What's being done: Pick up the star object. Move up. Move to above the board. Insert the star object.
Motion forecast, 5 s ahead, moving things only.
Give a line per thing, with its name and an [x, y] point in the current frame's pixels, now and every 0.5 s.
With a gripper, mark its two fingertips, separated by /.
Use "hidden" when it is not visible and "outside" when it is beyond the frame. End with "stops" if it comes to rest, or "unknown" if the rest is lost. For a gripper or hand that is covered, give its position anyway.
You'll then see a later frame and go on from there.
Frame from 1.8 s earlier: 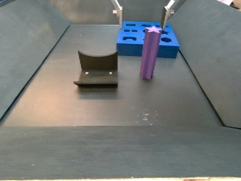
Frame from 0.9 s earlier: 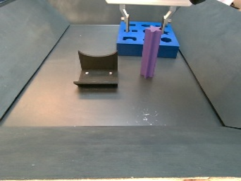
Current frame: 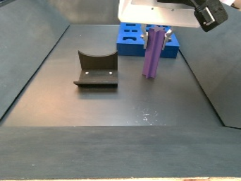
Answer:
purple star peg: [153, 53] [154, 53] [154, 48] [155, 42] [153, 30] [149, 12] [146, 5] hidden hidden hidden hidden
gripper: [147, 47]/[160, 48] [148, 48]/[160, 49] [147, 48]/[160, 49] [149, 36]/[163, 37] [146, 20]/[161, 21] outside outside outside outside outside outside

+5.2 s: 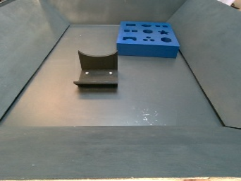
purple star peg: hidden hidden [146, 2] [150, 3] [158, 7] [166, 14] [167, 15] [167, 15] [166, 16] [163, 16] [159, 15]
blue board with shaped holes: [148, 39] [148, 39] [148, 39] [148, 39] [148, 39] [148, 39] [148, 39] [148, 39] [148, 39] [145, 38] [140, 37]
gripper: outside outside outside outside outside [161, 4]/[171, 4] [162, 5]/[172, 6] [163, 6]/[173, 6] [161, 7]/[171, 7] [162, 10]/[172, 10] [153, 12]/[163, 13]

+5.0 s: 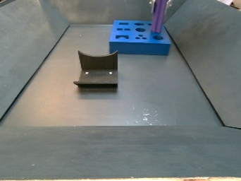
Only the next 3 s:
purple star peg: [159, 15] [158, 17] [159, 18] [160, 17] [163, 18] [165, 19] [165, 19]
blue board with shaped holes: [140, 37] [138, 38] [138, 38] [139, 37] [144, 36] [146, 36] [146, 36]
gripper: [153, 12]/[163, 13] [152, 14]/[161, 16] [154, 15]/[163, 17] [154, 15]/[163, 17] [160, 17]/[169, 19] stops

